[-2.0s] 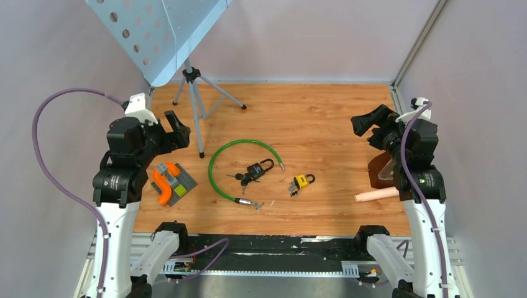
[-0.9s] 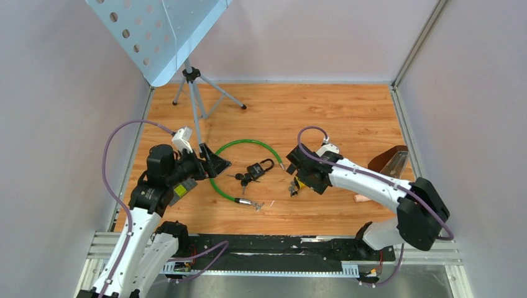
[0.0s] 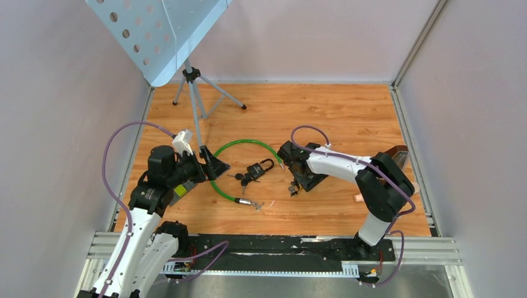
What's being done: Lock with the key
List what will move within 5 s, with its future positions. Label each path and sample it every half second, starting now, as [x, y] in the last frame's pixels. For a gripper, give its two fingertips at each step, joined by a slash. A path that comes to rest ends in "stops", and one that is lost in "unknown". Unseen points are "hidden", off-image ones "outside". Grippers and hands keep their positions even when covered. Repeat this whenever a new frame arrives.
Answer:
yellow padlock: [304, 180] [298, 176] [269, 159] hidden hidden hidden [251, 157] [259, 161] [268, 164] [273, 166] [274, 164]
yellow padlock's keys: [293, 189] [291, 188] [266, 171] hidden hidden hidden hidden hidden hidden hidden hidden
robot's left gripper: [213, 169]/[228, 166] [219, 171]/[233, 169] [237, 162]/[251, 164] [250, 158]/[267, 160] [251, 155]/[267, 156] [260, 156]/[265, 156] [250, 160]/[256, 161] [267, 157]/[270, 163] [277, 167]/[279, 174] [277, 162]/[280, 177] [276, 163]/[278, 170]
robot's right gripper: [298, 174]/[307, 186] [295, 174]/[301, 181] [265, 152]/[271, 161] [259, 149]/[264, 157] [259, 152]/[264, 161] [257, 153]/[261, 162] [272, 151]/[287, 163] [280, 166]/[290, 155] [283, 168]/[286, 161] [285, 165]/[285, 164] [286, 164]/[286, 163]

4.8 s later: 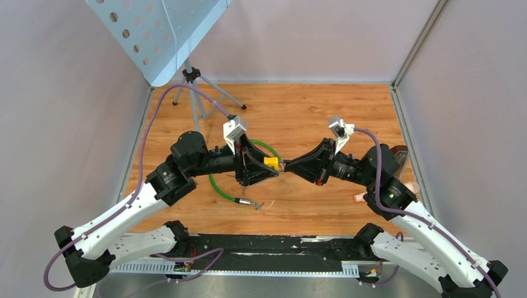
yellow padlock: [273, 165] [274, 164] [275, 165] [275, 165] [276, 162] [274, 156] [274, 152] [272, 150] [270, 149] [270, 148] [272, 152]
yellow padlock's keys: hidden [257, 180] [255, 181] [254, 181] [254, 177] [257, 170] [260, 167] [260, 166] [260, 164] [261, 163] [264, 169]
robot's left gripper: [275, 162]/[279, 173] [276, 163]/[278, 169] [273, 162]/[275, 167] [273, 164]/[276, 170] [276, 162]/[278, 167] [278, 156]/[280, 161] [277, 150]/[280, 155] [273, 150]/[277, 152] [268, 148]/[272, 149] [271, 146]/[273, 146] [262, 147]/[274, 152]
robot's right gripper: [286, 164]/[286, 163] [285, 163]/[287, 159] [291, 162]/[295, 154] [288, 165]/[288, 164] [287, 164]/[287, 164] [282, 160]/[282, 159] [281, 152]/[281, 152] [284, 152]/[292, 151] [279, 144]/[282, 145] [273, 143]/[274, 143] [274, 146]/[274, 146]

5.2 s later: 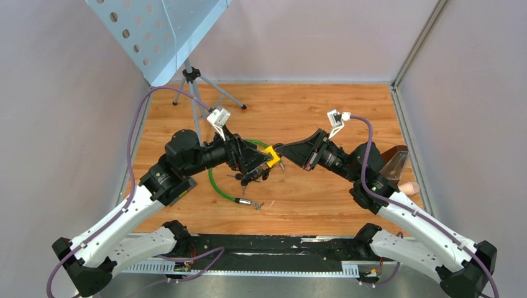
yellow padlock: [273, 155] [271, 166] [267, 177] [267, 179] [267, 178] [267, 178] [265, 179] [264, 148] [258, 138] [252, 136] [253, 141]
yellow padlock's keys: [265, 172] [266, 184] [267, 191] [267, 193] [266, 194] [265, 194] [267, 192] [266, 165] [263, 155] stops
robot's left gripper: [257, 146]/[270, 155] [265, 161]/[271, 174] [269, 170]/[271, 174] [271, 174]/[272, 178] [270, 175]/[272, 182] [269, 177]/[270, 184] [270, 177]/[271, 180] [267, 148]/[269, 151] [262, 135]/[263, 138] [257, 133]/[257, 137] [258, 138]/[258, 143]
robot's right gripper: [276, 148]/[277, 148] [275, 160]/[275, 160] [269, 167]/[269, 167] [268, 168]/[269, 168] [268, 169]/[268, 168] [267, 169]/[267, 168] [264, 171]/[269, 157] [265, 173]/[270, 158] [257, 171]/[260, 158] [257, 164]/[258, 152] [255, 158]/[255, 147]

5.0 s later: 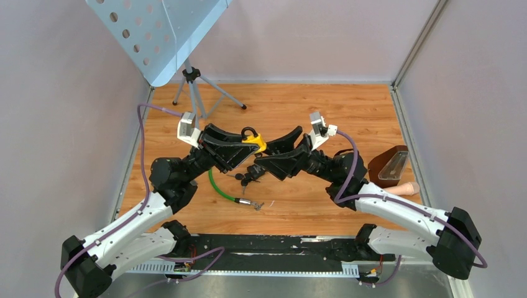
yellow padlock: [253, 141] [254, 141] [258, 144] [251, 137] [250, 135] [250, 136] [251, 136] [249, 134] [250, 135] [252, 132] [290, 136]
yellow padlock's keys: [260, 156] hidden hidden [260, 154] [260, 151] hidden hidden [258, 148] [261, 148] [268, 141] [298, 147]
robot's left gripper: [258, 138]/[258, 143] [259, 138]/[259, 143] [261, 141]/[261, 145] [256, 134]/[256, 138] [254, 132]/[255, 135] [254, 134]/[255, 137] [254, 133]/[255, 136] [252, 132]/[253, 134] [253, 133]/[254, 135] [252, 131]/[254, 132] [291, 138]/[295, 137]
robot's right gripper: [255, 158]/[256, 146] [255, 158]/[255, 154] [258, 161]/[259, 157] [253, 161]/[256, 149] [250, 160]/[252, 151] [249, 152]/[251, 145] [249, 155]/[251, 144] [249, 155]/[251, 148] [256, 159]/[257, 157] [270, 162]/[272, 161] [322, 150]/[324, 152]

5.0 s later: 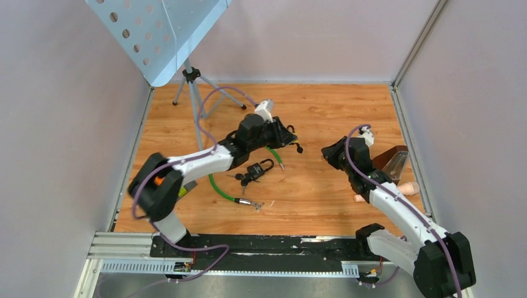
yellow padlock: [291, 136] [322, 156] [326, 159] [327, 159] hidden hidden hidden hidden hidden hidden hidden
yellow padlock's keys: [298, 147] [326, 168] [329, 170] [333, 170] hidden hidden hidden hidden [332, 171] hidden hidden
black padlock's keys: [243, 179] [243, 179] [243, 179] [243, 179] [243, 179] [243, 179] [243, 179] [243, 179] [243, 179] [246, 179] [256, 179]
robot's left gripper: [292, 138]/[296, 137] [326, 160]/[330, 160] [321, 159]/[335, 158] [293, 151]/[311, 153] [245, 152]/[268, 154] [217, 161]/[239, 161] [220, 168]/[241, 167] [221, 169]/[242, 167] [220, 172]/[241, 169] [211, 171]/[232, 168] [215, 171]/[236, 168]
robot's right gripper: [323, 150]/[325, 152] [339, 157]/[341, 159] [340, 163]/[342, 165] [333, 153]/[345, 165] [288, 159]/[304, 165] [268, 162]/[275, 165] [265, 159]/[272, 160] [266, 159]/[267, 159] [262, 164]/[269, 166] [263, 162]/[264, 163] [269, 153]/[270, 154]

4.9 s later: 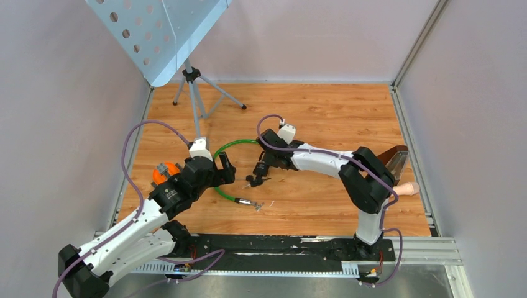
black padlock: [262, 165] [266, 152] [269, 144] [269, 143] [269, 143] [268, 142] [265, 148] [266, 154] [270, 162] [270, 169] [268, 170]
black padlock's keys: [255, 181] [259, 174] [260, 169] [258, 169] [257, 169] [256, 169] [252, 172] [248, 175] [246, 181] [245, 186] hidden
robot's left gripper: [212, 171]/[233, 168] [227, 163]/[247, 163] [246, 145]/[264, 156] [258, 142]/[272, 155] [263, 144]/[272, 152] [265, 143]/[273, 152] [265, 148]/[271, 153] [259, 153]/[265, 157] [269, 164]/[271, 170] [267, 172]/[268, 179] [266, 170]/[267, 178]
robot's right gripper: [269, 158]/[270, 159] [270, 143]/[271, 143] [273, 141]/[274, 142] [273, 143]/[274, 143] [274, 139]/[274, 140] [273, 139]/[273, 140] [268, 132]/[275, 144] [273, 138]/[288, 138] [276, 174]/[280, 153] [278, 186]/[279, 164] [277, 176]/[277, 173]

